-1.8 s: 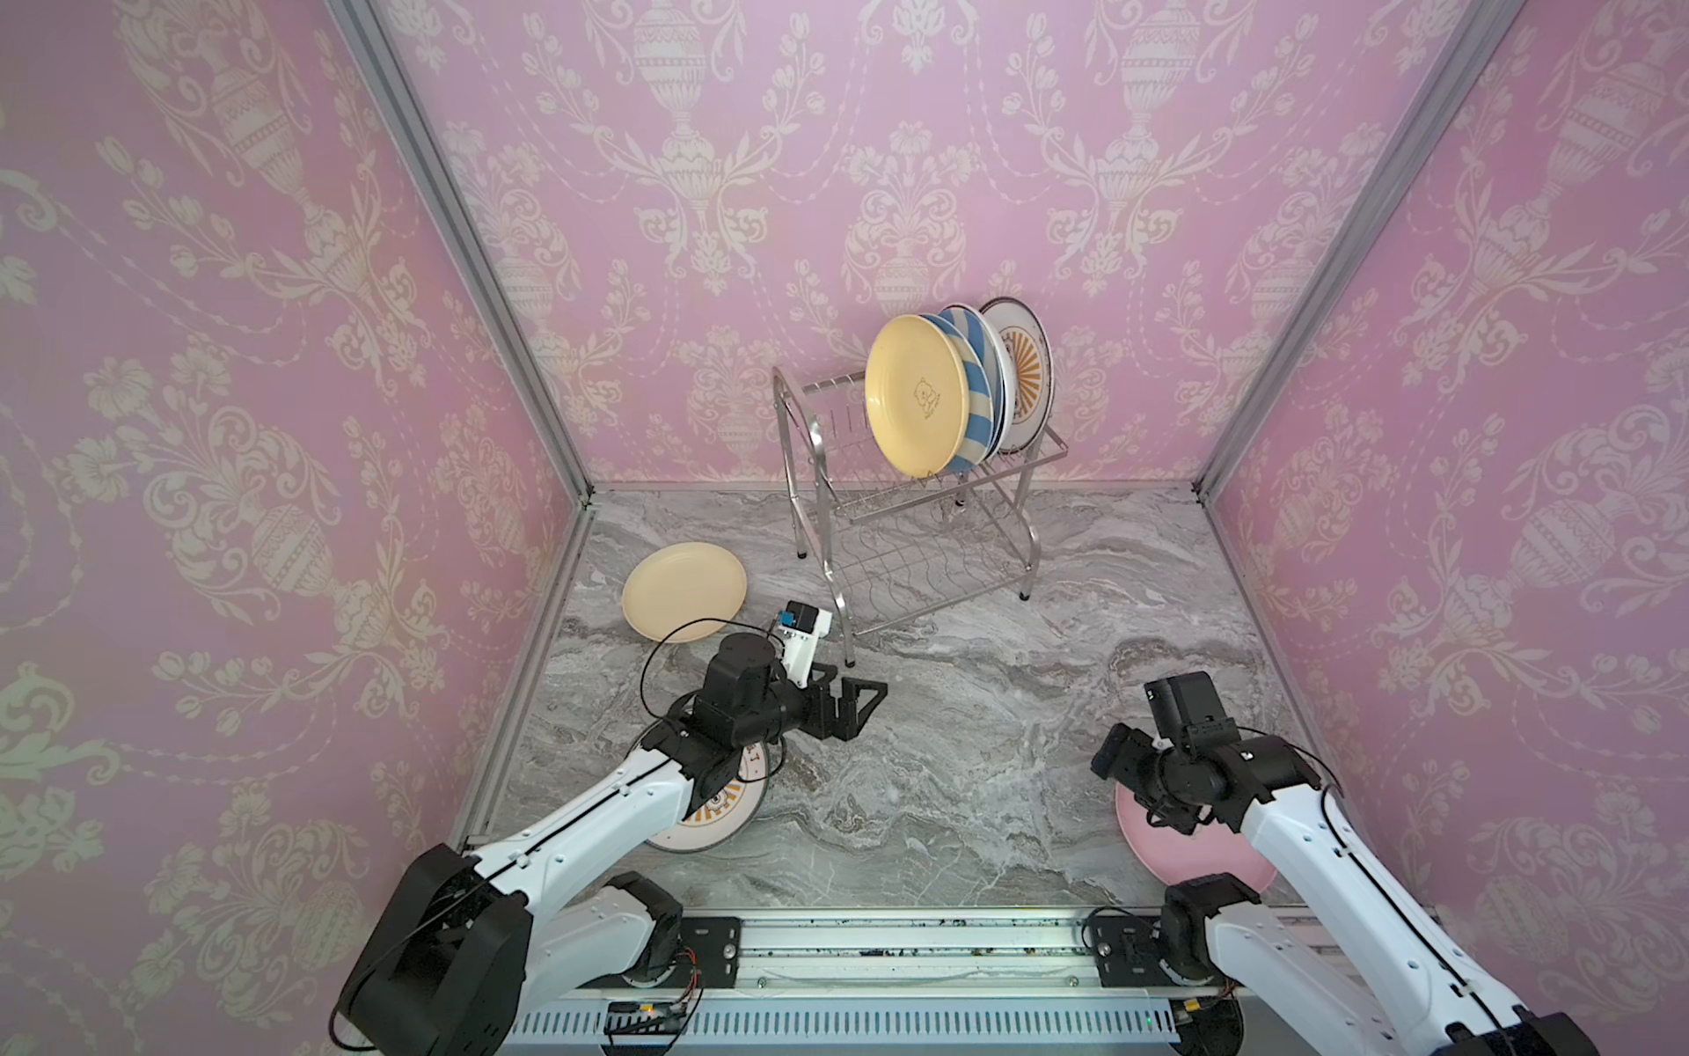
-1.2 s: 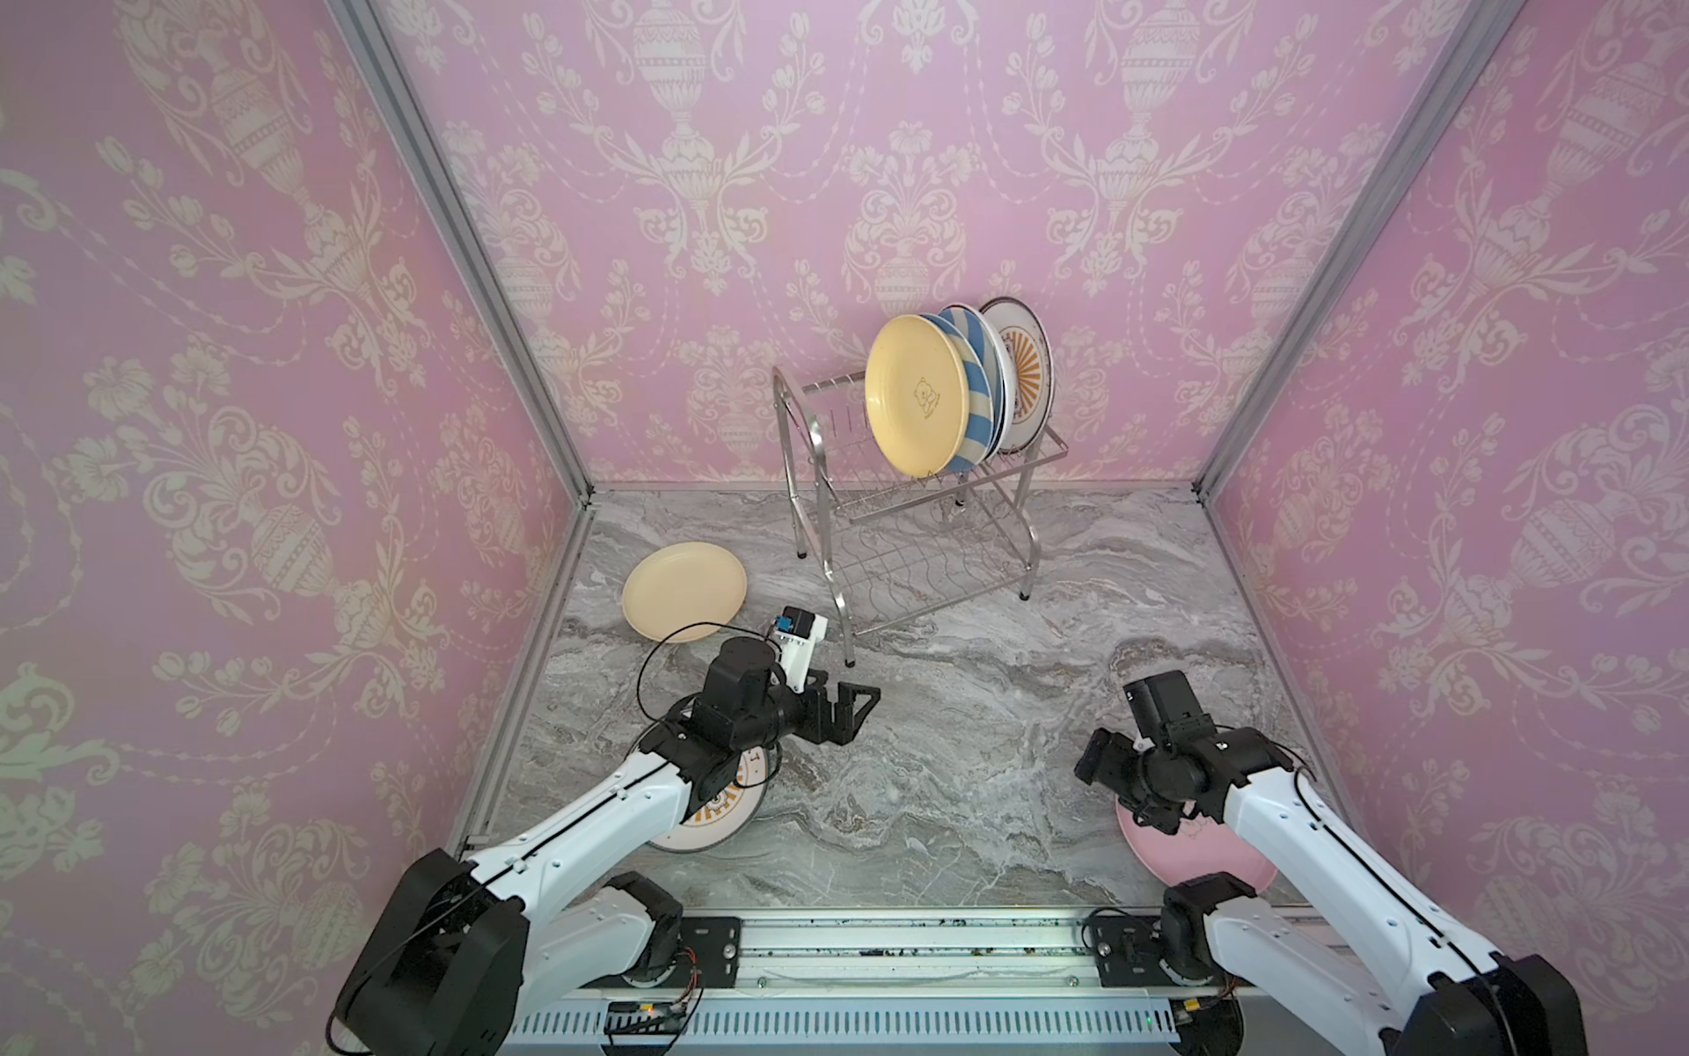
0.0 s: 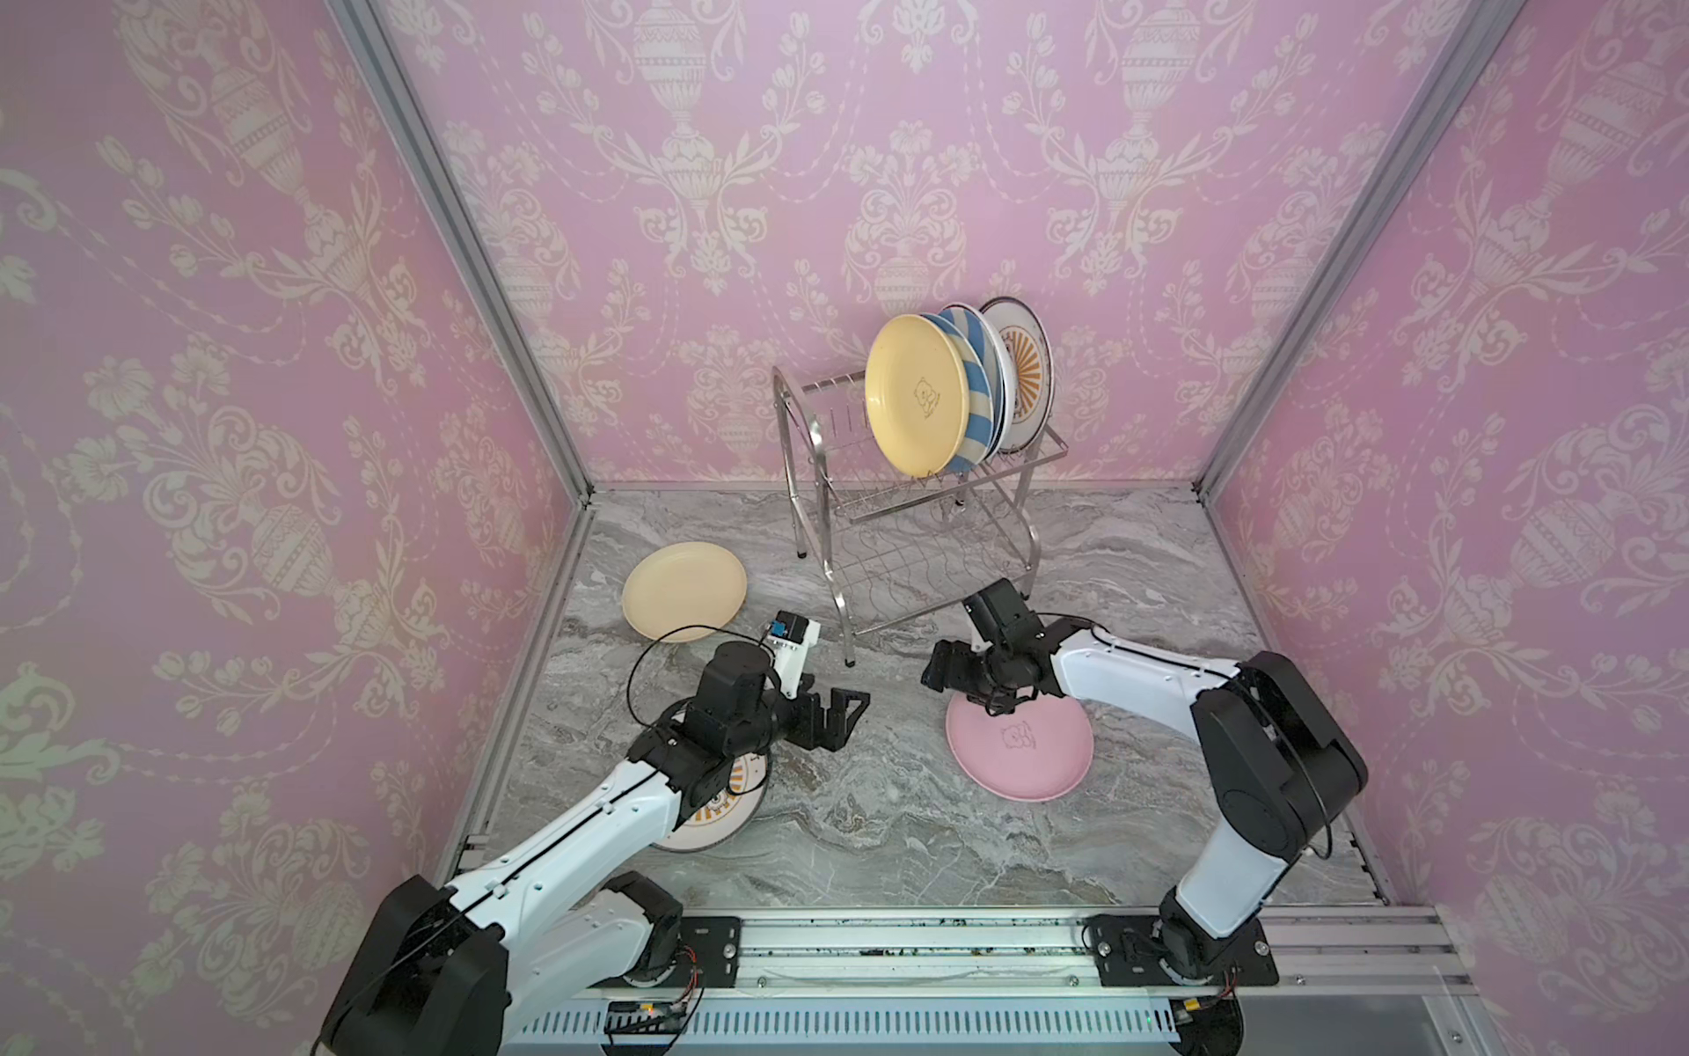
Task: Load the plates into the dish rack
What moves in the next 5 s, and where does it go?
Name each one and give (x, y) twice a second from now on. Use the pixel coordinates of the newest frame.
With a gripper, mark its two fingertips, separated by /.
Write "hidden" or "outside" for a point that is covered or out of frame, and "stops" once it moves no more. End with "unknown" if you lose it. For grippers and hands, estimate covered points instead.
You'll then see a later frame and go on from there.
pink plate: (1019, 739) (998, 718) (998, 718) (998, 718) (998, 718) (998, 718) (999, 709) (1024, 682) (1055, 613) (999, 473) (906, 395)
robot's left gripper: (813, 681)/(868, 700) (814, 684)/(869, 702) (836, 672)/(886, 690) (851, 695)/(898, 713) (850, 694)/(897, 714) (848, 697)/(895, 716) (842, 694)/(890, 715) (836, 679)/(887, 703) (810, 638)/(868, 663) (767, 570)/(829, 587) (753, 557)/(816, 572)
robot's right gripper: (924, 679)/(970, 695) (966, 651)/(1016, 663) (1063, 750)/(1102, 768) (1048, 738)/(1077, 755) (1054, 729)/(1074, 741) (1054, 732)/(1063, 738) (1057, 729)/(1060, 731) (1090, 699)/(1093, 700) (1136, 617)/(1140, 618) (1088, 458)/(1093, 458) (972, 358)/(976, 357)

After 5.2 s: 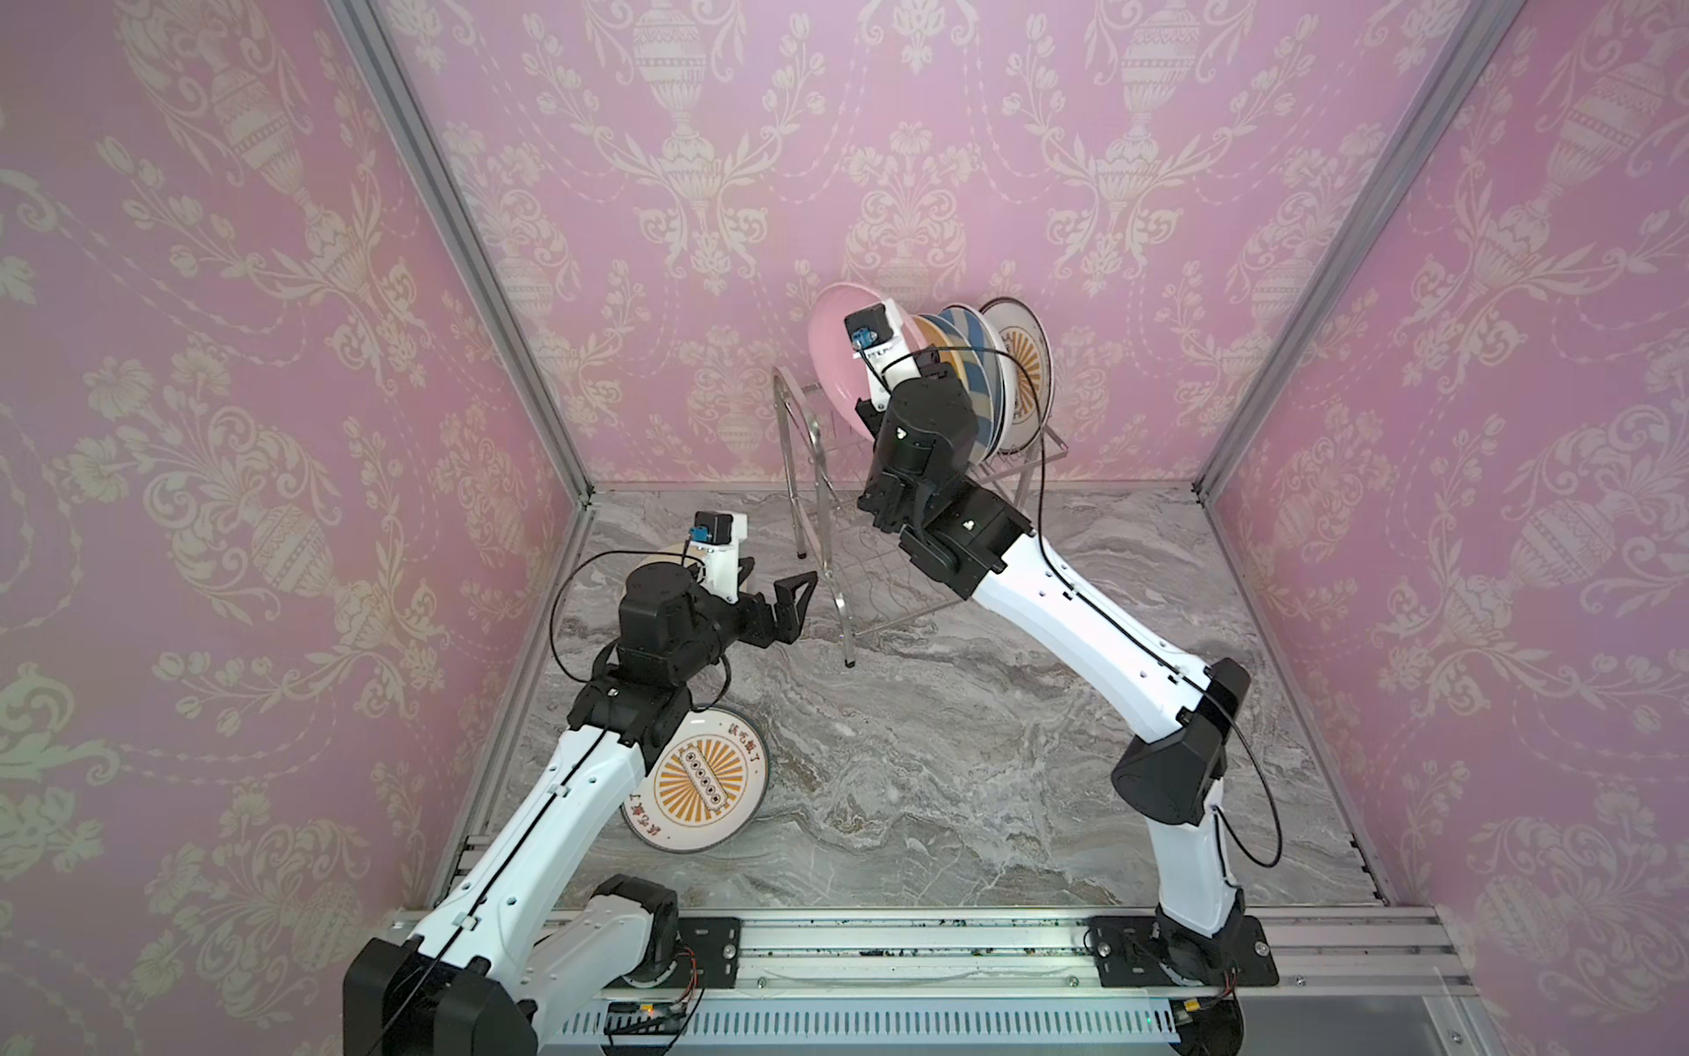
pink plate: (868, 364) (889, 372) (886, 385) (886, 393) (888, 393) (887, 396) (891, 398) (901, 395) stops
robot's right gripper: (932, 350)/(935, 349) (937, 352)/(941, 351) (928, 369)/(931, 368) (936, 370)/(940, 369) (933, 378)/(936, 378) (928, 381)/(934, 379) (917, 384)/(930, 380) (919, 380)/(951, 368) (921, 371)/(970, 354) (985, 406)/(1034, 402) (935, 450)/(974, 450)

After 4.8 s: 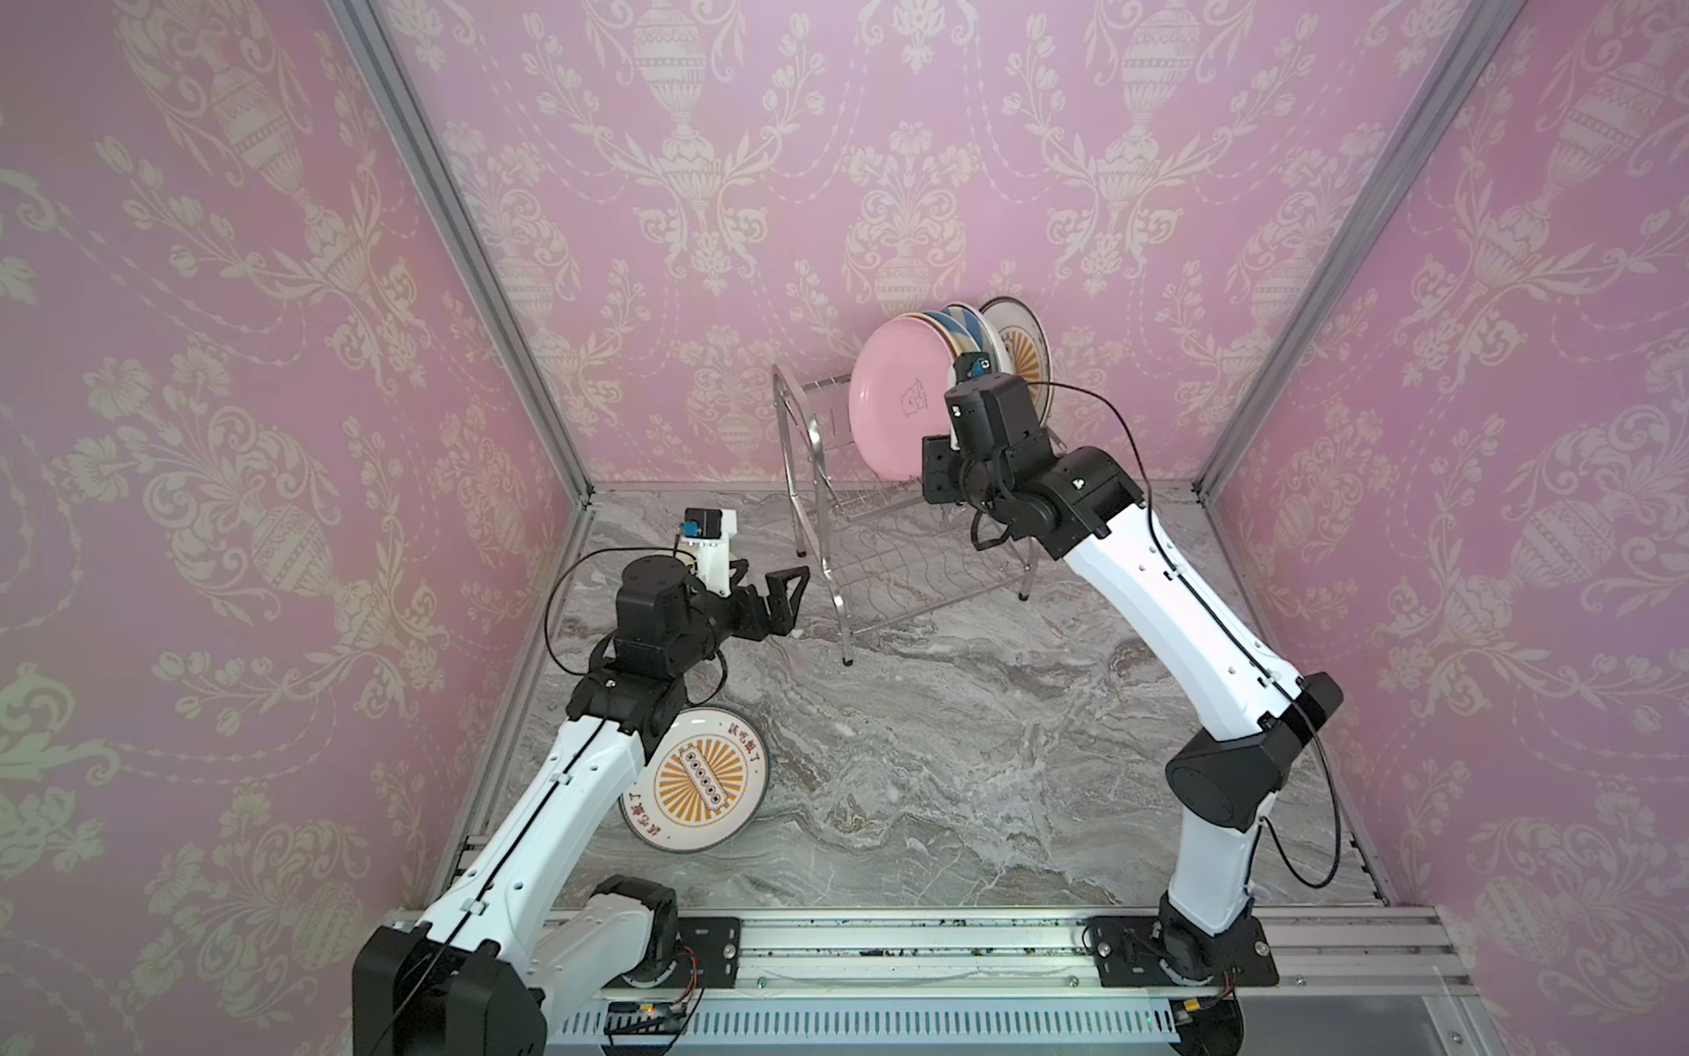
pink plate: (905, 399) (905, 399) (903, 399) (897, 400) (889, 405) (876, 413) (876, 414) (874, 414) (871, 411) stops
robot's left gripper: (747, 565)/(806, 572) (746, 566)/(806, 574) (743, 565)/(803, 572) (742, 564)/(803, 572) (743, 562)/(804, 569) (741, 561)/(802, 569) (736, 515)/(797, 519) (760, 484)/(813, 486) (772, 472)/(822, 475) stops
robot's right gripper: (929, 451)/(968, 449) (931, 451)/(971, 452) (912, 448)/(950, 450) (913, 444)/(960, 446) (930, 453)/(978, 456) (906, 412)/(951, 415) (909, 409)/(956, 409) (907, 410)/(954, 413) (895, 419)/(937, 423) (891, 425)/(918, 429) (891, 419)/(903, 420)

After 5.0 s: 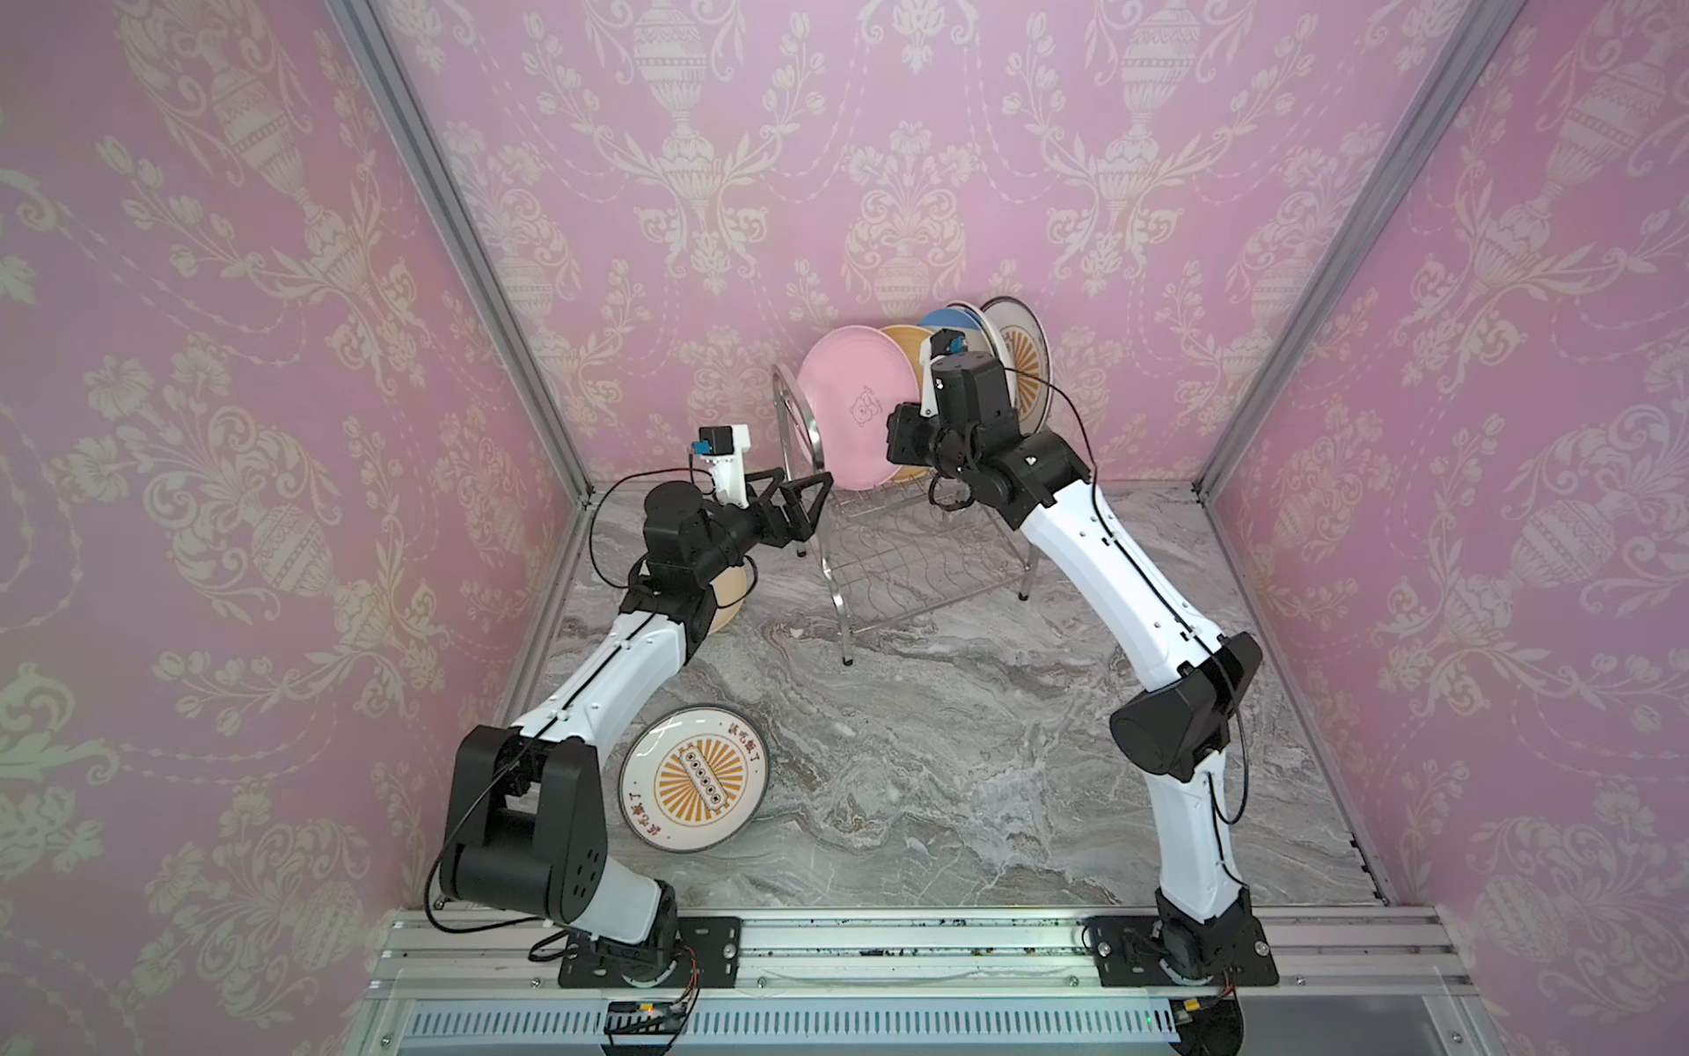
pink plate: (860, 407) (879, 378) (903, 356) (957, 431) (974, 654) (946, 765) (923, 763) (900, 760) stops
robot's left gripper: (782, 473)/(829, 477) (783, 475)/(829, 478) (779, 472)/(827, 476) (734, 479)/(796, 486) (706, 519)/(773, 526) (710, 546)/(776, 550) (717, 553)/(780, 557) (718, 554)/(781, 558) (720, 552)/(782, 556) (726, 524)/(788, 529) (742, 468)/(801, 476)
robot's right gripper: (891, 419)/(903, 420) (904, 404)/(914, 404) (949, 356)/(961, 355) (971, 413)/(982, 411) (1013, 698)/(1021, 698) (968, 762)/(975, 764) (939, 768)/(945, 770) (935, 767)/(958, 774) (955, 721)/(1002, 723) (932, 490)/(986, 490) (903, 434)/(953, 439)

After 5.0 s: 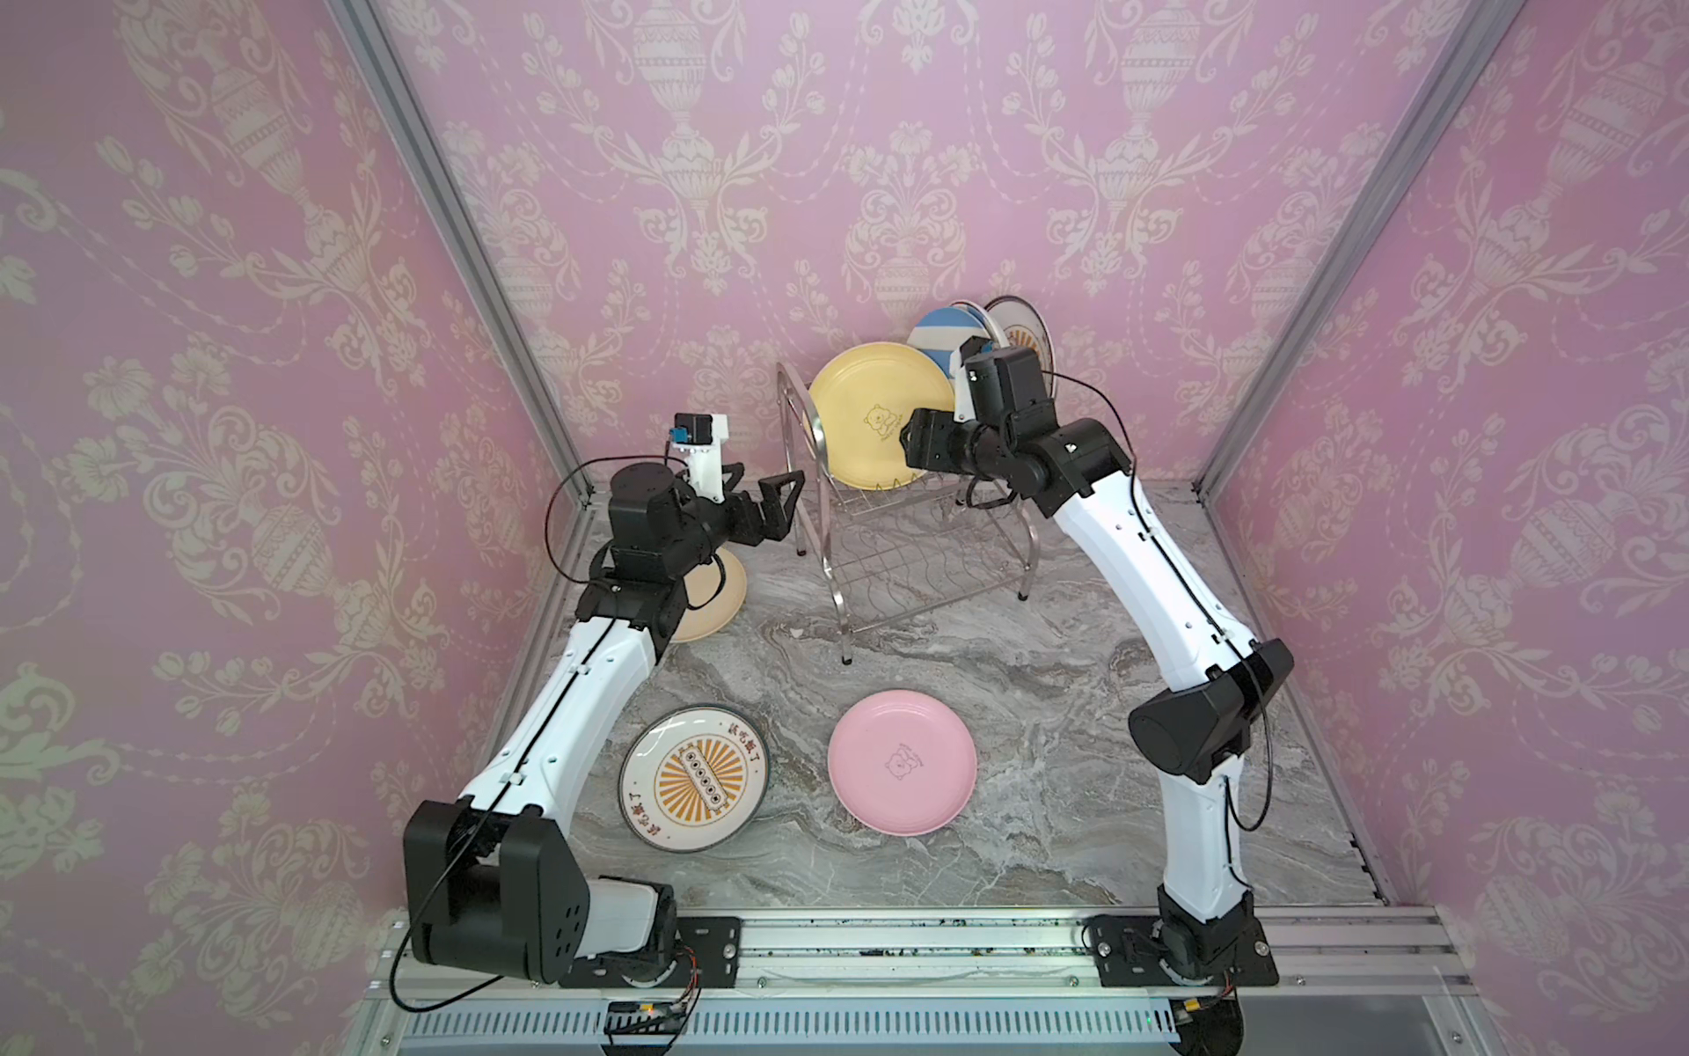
yellow plate: (881, 414) (881, 414) (881, 414) (874, 407) (860, 409) (860, 412) (868, 383) (918, 330) (897, 378) stops
robot's left gripper: (742, 468)/(801, 476) (754, 459)/(810, 468) (763, 444)/(815, 451) (764, 438)/(815, 445) (766, 440)/(817, 447) (768, 442)/(818, 448) (760, 437)/(814, 446) (754, 442)/(809, 451) (754, 456)/(809, 463) stops
robot's right gripper: (903, 434)/(953, 439) (902, 433)/(951, 437) (906, 430)/(957, 436) (894, 417)/(941, 425) (887, 408)/(912, 412) (896, 412)/(905, 413) (912, 380)/(922, 380) (965, 333)/(977, 331) (936, 375)/(947, 373) stops

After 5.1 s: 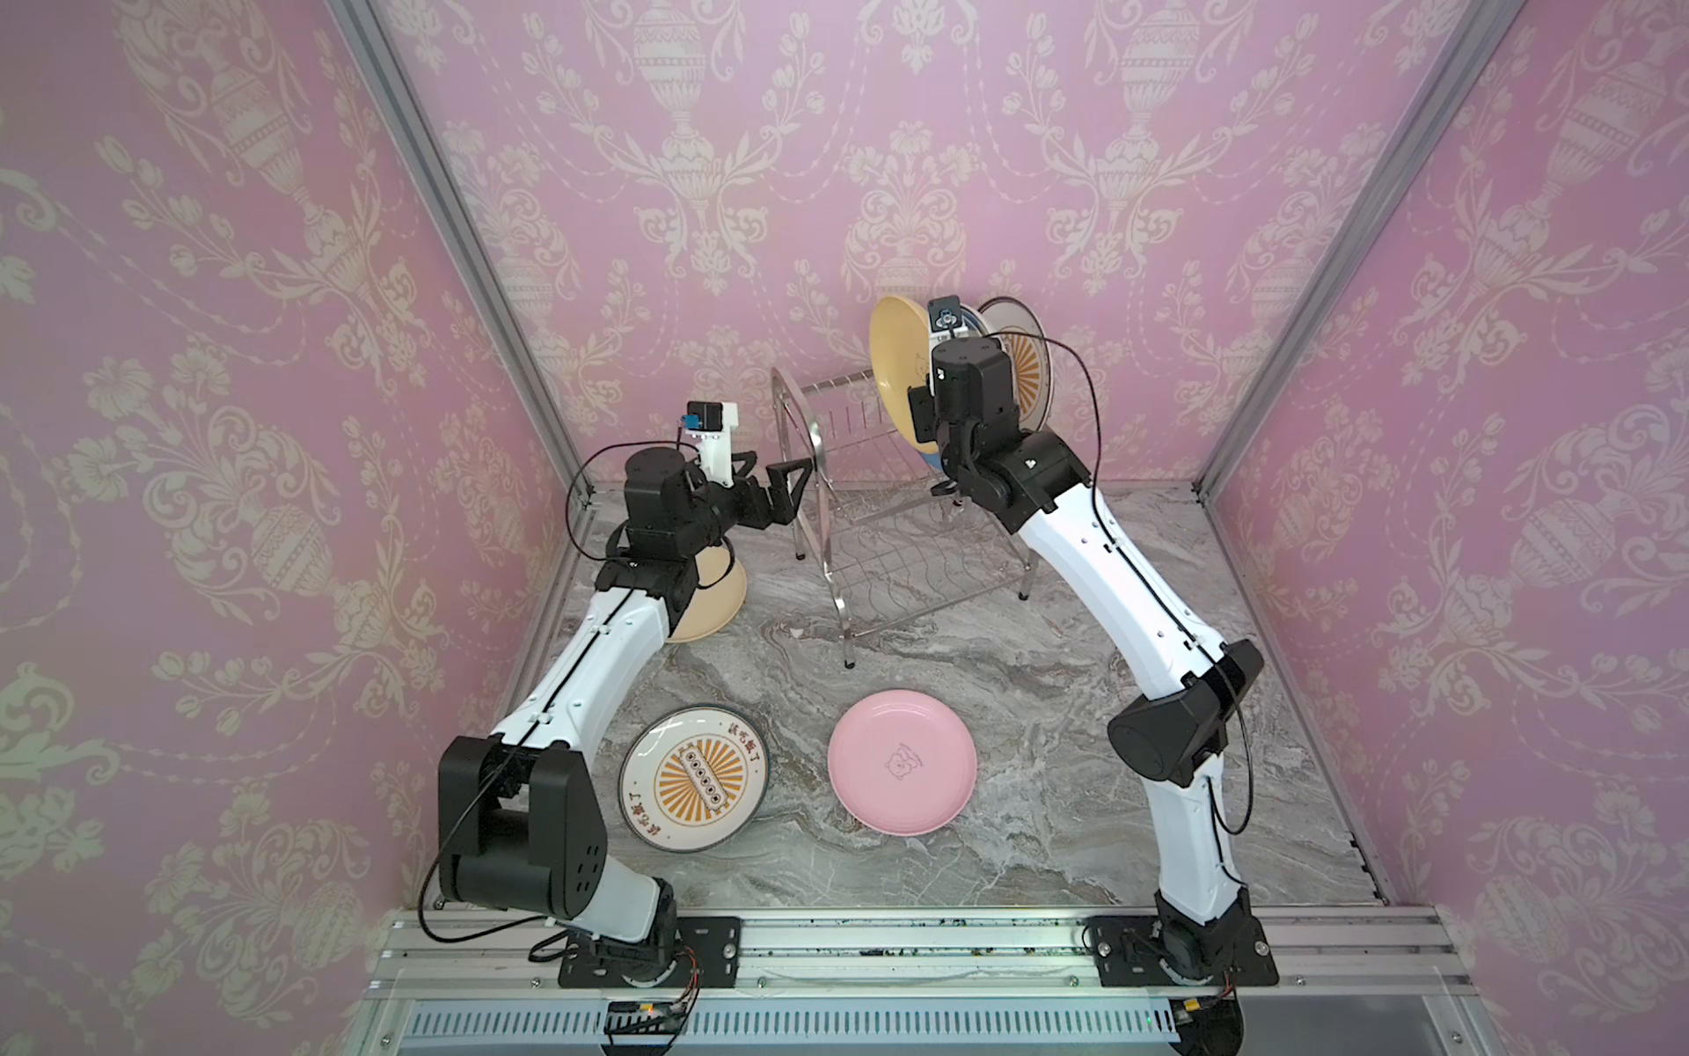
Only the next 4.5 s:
robot's left gripper: (755, 457)/(809, 464) (755, 458)/(809, 464) (755, 460)/(809, 467) (755, 461)/(809, 467) (755, 464)/(810, 471) (758, 468)/(812, 473) (757, 467)/(812, 473) (754, 469)/(810, 476) (750, 476)/(807, 482) (744, 580)/(799, 581)
robot's right gripper: (947, 370)/(958, 368) (944, 372)/(954, 370) (942, 369)/(953, 366) (944, 364)/(954, 362) (948, 374)/(958, 372) (951, 376)/(961, 374) (932, 403)/(973, 389) (924, 401)/(986, 376) (1025, 495)/(1100, 480) (1001, 739)/(1050, 741)

